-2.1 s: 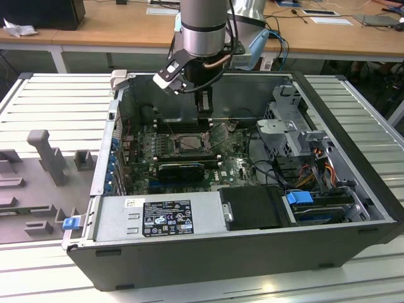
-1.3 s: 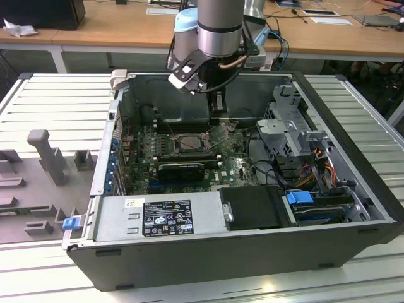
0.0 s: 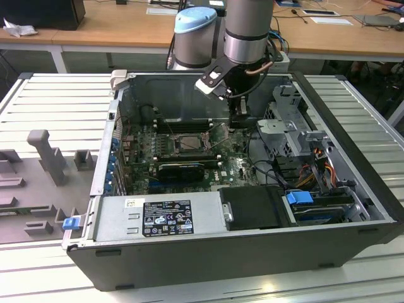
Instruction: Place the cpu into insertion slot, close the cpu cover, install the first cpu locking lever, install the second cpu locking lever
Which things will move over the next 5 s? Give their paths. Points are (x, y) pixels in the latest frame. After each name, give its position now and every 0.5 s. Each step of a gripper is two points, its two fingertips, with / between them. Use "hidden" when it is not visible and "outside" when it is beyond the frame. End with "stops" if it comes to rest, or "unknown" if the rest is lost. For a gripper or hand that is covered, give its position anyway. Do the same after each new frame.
gripper: (234, 129)/(234, 129) (235, 132)/(235, 132) (235, 132)/(235, 132) (233, 132)/(233, 132) (232, 132)/(231, 132) (231, 132)/(231, 132) (230, 132)/(230, 132) (228, 132)/(228, 132) (226, 132)/(226, 132) stops

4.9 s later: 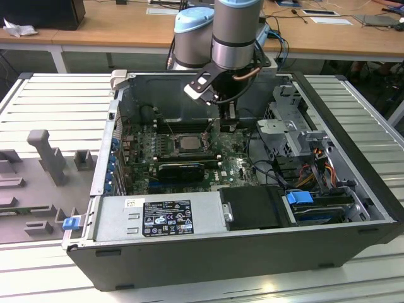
metal cpu cover: (213, 132) (212, 132) (212, 132) (211, 131) (211, 131) (211, 131) (209, 132) (206, 132) (203, 133) (199, 134) (196, 135)
gripper: (224, 132)/(224, 132) (223, 132)/(223, 132) (223, 132)/(223, 132) (222, 132)/(222, 132) (221, 132)/(221, 132) (221, 132)/(221, 132) (220, 132)/(220, 132) (218, 132)/(218, 132) (215, 132)/(215, 132) (214, 132)/(214, 132) (211, 132)/(211, 132)

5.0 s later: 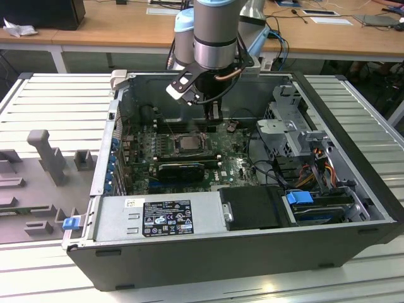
metal cpu cover: (196, 135) (191, 143) stops
gripper: (211, 132)/(211, 132) (208, 132)/(208, 132) (206, 134)/(206, 134) (202, 137)/(202, 136) (195, 137)/(195, 137) (192, 137)/(192, 137) (191, 137)/(191, 137) (192, 132)/(192, 132) (192, 122)/(192, 122) stops

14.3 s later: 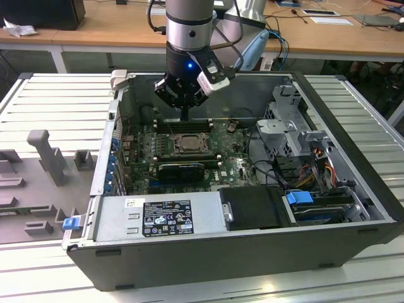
gripper: (184, 120)/(184, 120) (184, 120)/(184, 120) (184, 120)/(183, 120) (183, 120)/(183, 120) (182, 120)/(182, 120) (180, 120)/(179, 120) (178, 120)/(178, 120) stops

